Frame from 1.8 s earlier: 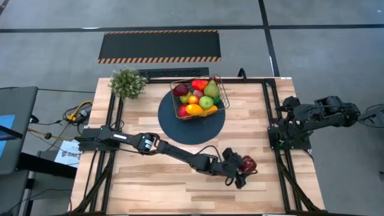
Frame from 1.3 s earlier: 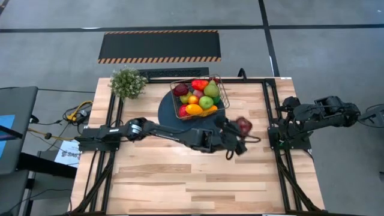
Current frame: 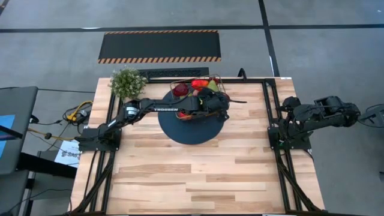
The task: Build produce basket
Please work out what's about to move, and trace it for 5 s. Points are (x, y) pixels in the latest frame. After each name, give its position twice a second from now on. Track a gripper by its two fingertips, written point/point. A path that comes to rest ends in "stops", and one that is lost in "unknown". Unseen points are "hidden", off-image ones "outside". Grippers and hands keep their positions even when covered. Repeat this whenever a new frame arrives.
robot's left gripper: (216, 97)/(224, 106) (214, 96)/(222, 106) (214, 96)/(223, 107) (217, 91)/(227, 106) (172, 76)/(188, 89) (137, 91)/(154, 100) (150, 115)/(152, 127) (144, 128)/(137, 144) (151, 137)/(144, 152) (152, 125)/(149, 141) (150, 113)/(152, 127)
robot's right gripper: (269, 120)/(275, 109) (269, 120)/(275, 109) (269, 120)/(275, 109) (269, 120)/(275, 109) (263, 114)/(269, 103) (266, 107)/(271, 95) (258, 110)/(262, 99) (250, 114)/(254, 103) (241, 120)/(245, 109) stops

